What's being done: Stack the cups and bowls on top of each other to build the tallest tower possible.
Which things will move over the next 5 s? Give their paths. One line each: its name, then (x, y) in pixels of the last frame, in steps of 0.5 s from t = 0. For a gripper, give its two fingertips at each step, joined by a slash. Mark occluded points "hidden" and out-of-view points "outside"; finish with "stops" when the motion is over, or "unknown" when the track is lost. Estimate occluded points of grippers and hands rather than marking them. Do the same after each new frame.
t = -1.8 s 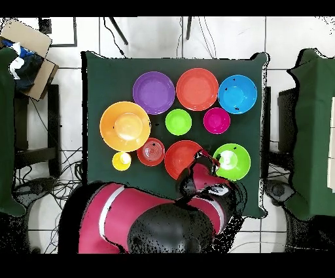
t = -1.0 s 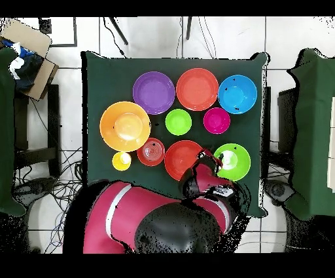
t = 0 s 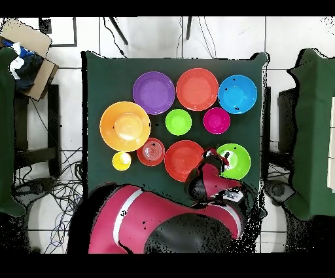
large lime green bowl: (232, 162) (232, 162) (232, 162) (233, 163) (238, 161) (238, 159) (240, 165) (247, 173) (247, 174) (237, 172) (230, 173)
gripper: (219, 144)/(227, 150) (219, 144)/(227, 150) (219, 144)/(227, 150) (220, 145)/(226, 150) (223, 147)/(223, 147) (223, 147)/(223, 147) (227, 148)/(227, 148) (238, 158)/(238, 158) (237, 157)/(237, 157) (226, 156)/(226, 156) (220, 157)/(220, 157)

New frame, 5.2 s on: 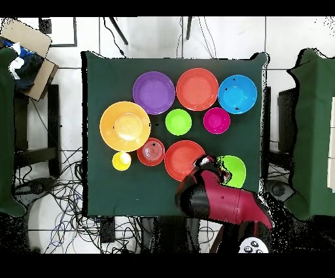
large lime green bowl: (228, 173) (219, 169) (207, 166) (196, 167) (197, 167) (198, 166) (196, 161) (194, 155) (194, 154) (194, 156) (195, 157)
gripper: (218, 157)/(218, 157) (209, 153)/(209, 153) (195, 150)/(195, 150) (187, 151)/(187, 151) (190, 150)/(190, 150) (192, 150)/(192, 150) (189, 144)/(189, 144) (186, 137)/(186, 137) (186, 136)/(186, 136) (188, 139)/(188, 139) (188, 140)/(188, 140)

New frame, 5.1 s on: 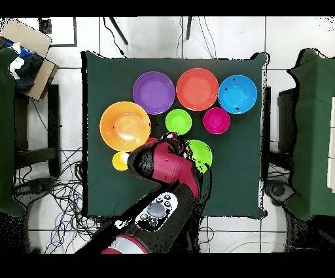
large lime green bowl: (195, 157) (195, 157) (196, 158) (192, 161) (185, 165) stops
gripper: (188, 140)/(188, 140) (188, 140)/(188, 140) (190, 140)/(190, 140) (187, 136)/(193, 144) (188, 136)/(195, 144) (190, 136)/(196, 144) (187, 135)/(194, 144) (182, 136)/(188, 146) (175, 139)/(181, 149) (173, 131)/(179, 142) (162, 121)/(168, 132)

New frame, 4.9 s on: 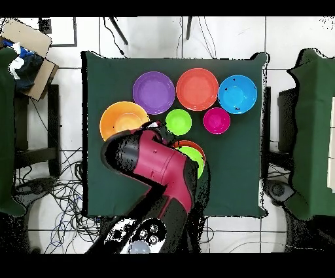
gripper: (168, 126)/(174, 137) (156, 115)/(162, 126) (153, 109)/(158, 120) (153, 100)/(158, 111) (147, 93)/(151, 105) (145, 88)/(148, 100) (146, 87)/(150, 98) (147, 91)/(151, 102) (147, 96)/(151, 107) (149, 96)/(153, 106) (150, 93)/(154, 103)

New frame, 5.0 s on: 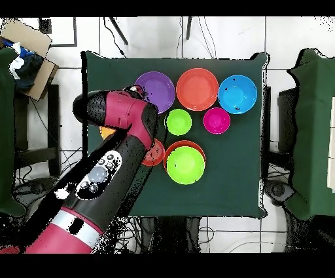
gripper: (150, 93)/(154, 104) (152, 98)/(155, 110) (157, 101)/(160, 112) (150, 102)/(154, 113) (147, 102)/(152, 113) (146, 100)/(152, 111) (142, 101)/(148, 111) (142, 107)/(147, 116) (143, 106)/(149, 116) (148, 106)/(154, 116) (150, 109)/(155, 118)

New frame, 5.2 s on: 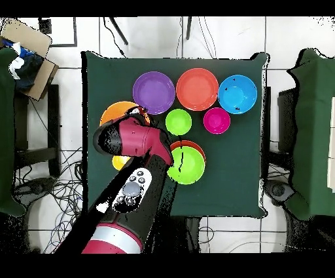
gripper: (149, 109)/(155, 118) (151, 109)/(157, 118) (153, 111)/(159, 119) (154, 113)/(160, 121) (149, 110)/(156, 118) (142, 109)/(149, 118) (142, 116)/(149, 124) (144, 124)/(151, 132) (145, 125)/(151, 133) (145, 128)/(151, 136) (145, 132)/(152, 139)

